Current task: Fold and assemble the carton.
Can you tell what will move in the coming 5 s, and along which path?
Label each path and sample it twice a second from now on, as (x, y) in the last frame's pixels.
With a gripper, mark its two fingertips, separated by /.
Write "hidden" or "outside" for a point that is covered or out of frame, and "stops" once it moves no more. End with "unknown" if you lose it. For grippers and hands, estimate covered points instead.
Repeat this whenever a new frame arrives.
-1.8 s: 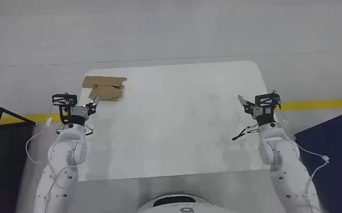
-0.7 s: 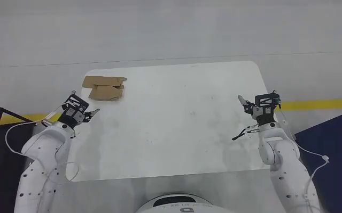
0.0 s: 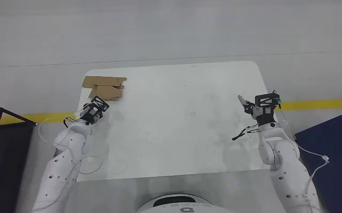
brown cardboard carton: (105, 88) (105, 88) (105, 87) (105, 87) (105, 88) (104, 87) (104, 84) (103, 74) (105, 64) (113, 61) (136, 64)
robot's left gripper: (94, 97)/(105, 106) (100, 93)/(108, 101) (98, 89)/(107, 98) (97, 89)/(106, 98) (95, 94)/(105, 104) (102, 90)/(109, 100) (103, 89)/(106, 93) (101, 81)/(102, 81) (99, 78)/(100, 78) (108, 74)/(108, 74) (127, 83)/(127, 83)

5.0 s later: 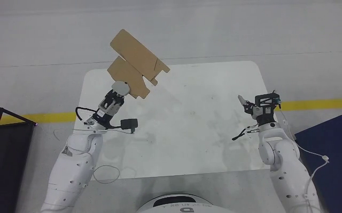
brown cardboard carton: (136, 64) (140, 53) (154, 54) (143, 58) (130, 52) (117, 46) (111, 44) (130, 53) (136, 55) (134, 61) (131, 67)
robot's left gripper: (127, 83)/(127, 83) (132, 83)/(132, 82) (140, 89)/(140, 89) (127, 82)/(128, 83) (84, 62)/(84, 62) (112, 75)/(112, 76) (109, 72)/(110, 72) (119, 77)/(120, 77) (123, 79)/(124, 79) (122, 82)/(123, 82) (110, 87)/(111, 87)
robot's right gripper: (237, 97)/(271, 91) (237, 97)/(271, 91) (237, 97)/(271, 91) (237, 97)/(271, 91) (237, 97)/(271, 91) (237, 97)/(271, 91) (237, 97)/(271, 91) (237, 97)/(271, 91) (237, 97)/(271, 91) (237, 97)/(271, 91) (205, 76)/(215, 69)

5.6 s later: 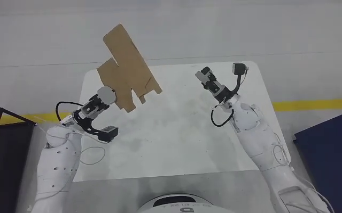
brown cardboard carton: (128, 69) (133, 72) (138, 74) (143, 76) (145, 78) (149, 75) (150, 74) (151, 82) (155, 87) (160, 91) (160, 87)
robot's left gripper: (115, 91)/(116, 91) (130, 93)/(130, 93) (130, 89)/(130, 89) (131, 92)/(131, 92) (131, 96)/(133, 94) (101, 92)/(115, 86) (98, 90)/(114, 84) (59, 64)/(101, 76) (66, 65)/(106, 79) (90, 82)/(107, 86) (106, 87)/(106, 85)
robot's right gripper: (197, 74)/(200, 69) (180, 71)/(176, 72) (168, 80)/(167, 80) (164, 80)/(164, 80) (166, 80)/(166, 80) (170, 77)/(170, 77) (171, 76)/(171, 76) (171, 83)/(171, 83) (173, 80)/(172, 80) (175, 87)/(175, 87) (177, 80)/(177, 80)

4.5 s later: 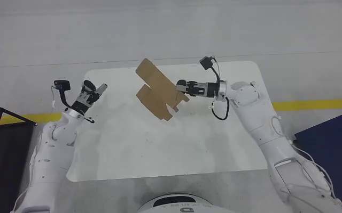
brown cardboard carton: (160, 91) (160, 87) (160, 79) (153, 89) (151, 94) (151, 98) (154, 100) (158, 102) (161, 100) (159, 103) (159, 78)
robot's left gripper: (90, 82)/(107, 86) (106, 87)/(106, 85) (120, 94)/(105, 89) (130, 95)/(119, 95) (136, 93)/(131, 95) (137, 98)/(137, 98) (143, 106)/(143, 107) (146, 102)/(146, 102) (150, 97)/(150, 97) (152, 91)/(152, 91) (147, 77)/(147, 77)
robot's right gripper: (175, 87)/(175, 87) (177, 80)/(177, 80) (180, 77)/(180, 77) (172, 84)/(172, 84) (169, 88)/(169, 88) (170, 90)/(170, 90) (184, 93)/(183, 87) (175, 105)/(173, 93) (181, 101)/(179, 90) (172, 113)/(169, 100) (167, 121)/(163, 107)

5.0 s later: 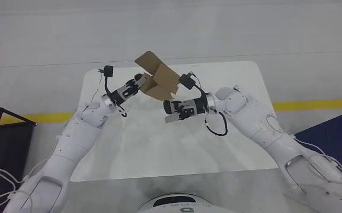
brown cardboard carton: (159, 78) (148, 71) (157, 87) (159, 84) (162, 82) (162, 83) (163, 89) (174, 94) (173, 93) (169, 90) (165, 86)
robot's left gripper: (147, 77)/(147, 77) (131, 66)/(130, 66) (143, 85)/(143, 85) (145, 82)/(145, 82) (148, 81)/(148, 81) (148, 82)/(148, 82) (153, 87)/(153, 87) (131, 82)/(125, 80) (153, 116)/(154, 127) (156, 107)/(147, 108) (163, 98)/(156, 100)
robot's right gripper: (167, 121)/(163, 107) (188, 100)/(198, 85) (184, 97)/(204, 79) (177, 102)/(194, 80) (173, 101)/(188, 77) (175, 88)/(183, 75) (179, 84)/(179, 84) (189, 92)/(189, 91) (192, 84)/(192, 83) (189, 77)/(189, 77) (179, 84)/(179, 84)

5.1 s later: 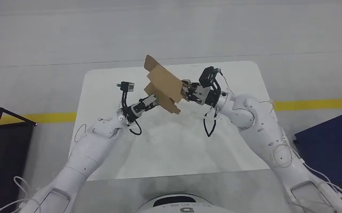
brown cardboard carton: (165, 86) (165, 86) (166, 86) (167, 87) (161, 96) (153, 104) (153, 104) (153, 105) (151, 105) (148, 109) (149, 111)
robot's left gripper: (162, 95)/(155, 97) (161, 89)/(154, 89) (160, 90)/(153, 89) (143, 93)/(135, 93) (127, 85)/(116, 92) (132, 87)/(122, 100) (143, 99)/(136, 114) (142, 92)/(131, 107) (142, 91)/(132, 106) (143, 100)/(136, 119) (148, 105)/(140, 126)
robot's right gripper: (177, 85)/(177, 85) (173, 89)/(174, 88) (178, 86)/(178, 86) (180, 87)/(180, 86) (174, 94)/(174, 94) (165, 99)/(165, 98) (165, 99)/(165, 99) (164, 101)/(164, 101) (163, 101)/(163, 101) (160, 102)/(160, 102) (159, 106)/(159, 106)

